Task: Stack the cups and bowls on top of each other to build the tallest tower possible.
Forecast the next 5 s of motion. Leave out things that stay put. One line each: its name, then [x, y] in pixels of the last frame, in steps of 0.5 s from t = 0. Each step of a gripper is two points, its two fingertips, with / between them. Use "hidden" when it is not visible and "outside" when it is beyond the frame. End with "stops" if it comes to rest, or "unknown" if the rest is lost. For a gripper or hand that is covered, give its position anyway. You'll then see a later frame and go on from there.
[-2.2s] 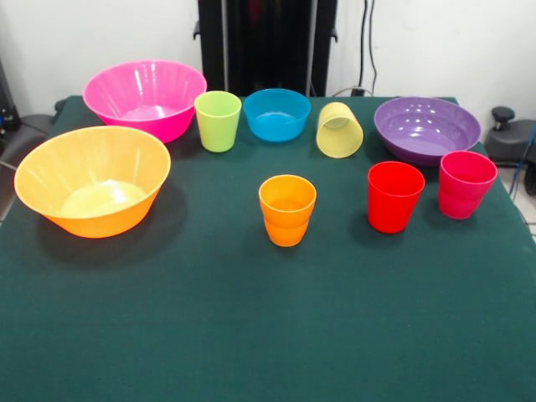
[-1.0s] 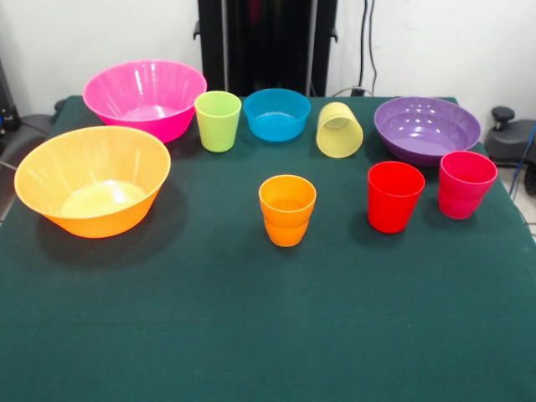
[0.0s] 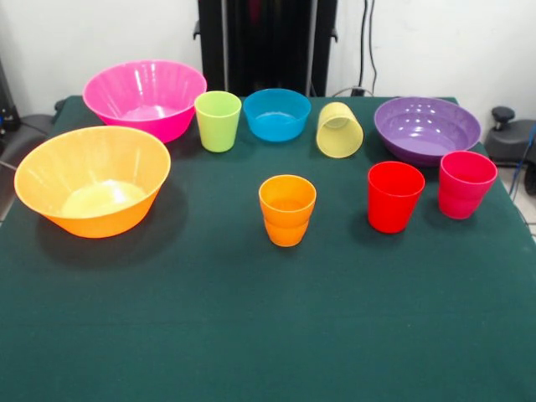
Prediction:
light green bowl: hidden [344, 3] [335, 16] [333, 25] [330, 35] [327, 47] [320, 64] [310, 71] [308, 73] [306, 86] [304, 103]
gripper: outside outside [305, 1]/[305, 1] [303, 21]/[303, 21] [303, 28]/[303, 28] [303, 42]/[303, 42] [296, 58]/[296, 58] [286, 68]/[286, 68] [283, 69]/[283, 69] [281, 79]/[281, 79] [279, 97]/[279, 97]

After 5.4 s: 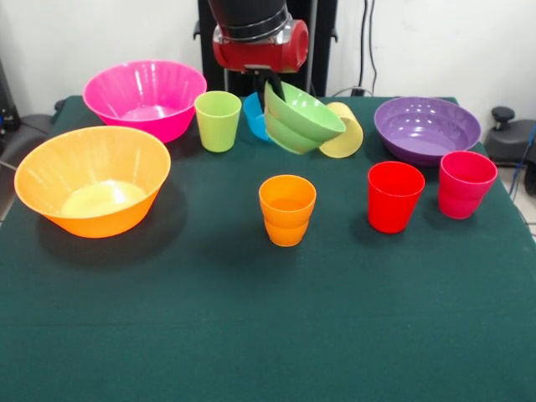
light green bowl: [302, 118] [306, 132] [311, 141] [310, 147] [310, 152] [316, 162] [318, 169] [317, 175] [316, 177] [303, 176] [296, 175]
gripper: [277, 114]/[277, 114] [280, 128]/[280, 128] [286, 139]/[286, 139] [285, 144]/[285, 144] [285, 149]/[285, 149] [293, 160]/[293, 160] [295, 167]/[295, 167] [296, 174]/[296, 174] [296, 175]/[296, 175] [283, 175]/[283, 175] [276, 175]/[276, 175]

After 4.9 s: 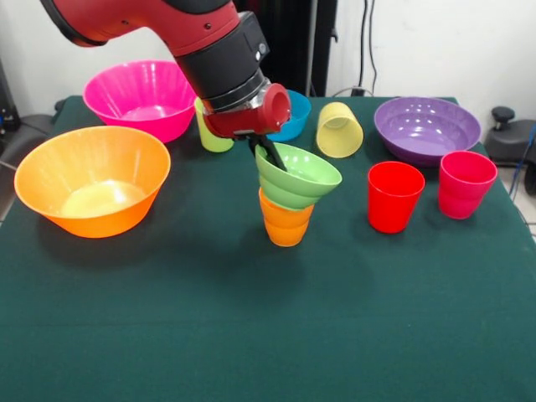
light green bowl: [296, 175] [296, 175] [306, 175] [320, 172] [321, 174] [317, 171] [314, 169] [317, 167] [325, 161] [314, 149] [312, 141]
gripper: [278, 175]/[278, 175] [276, 175]/[276, 175] [286, 175]/[286, 175] [300, 173]/[300, 173] [300, 175]/[300, 175] [296, 173]/[296, 173] [293, 172]/[293, 172] [296, 169]/[296, 169] [305, 164]/[305, 164] [296, 152]/[296, 152] [294, 143]/[294, 143]

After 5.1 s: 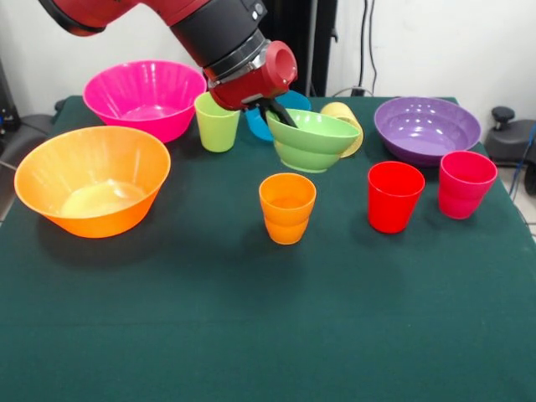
light green bowl: [312, 140] [312, 142] [309, 144] [305, 140] [298, 137] [295, 136] [295, 136] [295, 136] [294, 136] [291, 138] [292, 140]
gripper: [294, 142]/[294, 142] [295, 143]/[295, 143] [294, 145]/[294, 145] [289, 140]/[289, 140] [282, 137]/[282, 137] [280, 135]/[280, 135] [280, 136]/[280, 136] [280, 136]/[280, 136] [280, 136]/[280, 136] [276, 138]/[276, 138] [276, 139]/[276, 139]

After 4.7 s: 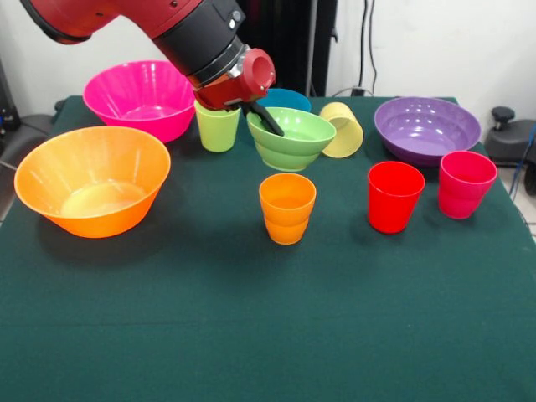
light green bowl: [291, 138] [293, 142] [300, 147] [301, 152] [298, 154] [295, 156] [297, 159] [300, 160] [301, 162] [297, 166] [293, 169]
gripper: [276, 139]/[276, 139] [279, 142]/[279, 142] [286, 148]/[286, 148] [288, 152]/[288, 152] [285, 154]/[285, 154] [282, 156]/[282, 156] [281, 158]/[281, 158] [289, 160]/[289, 160] [289, 161]/[289, 161] [284, 165]/[284, 165] [279, 168]/[279, 168]

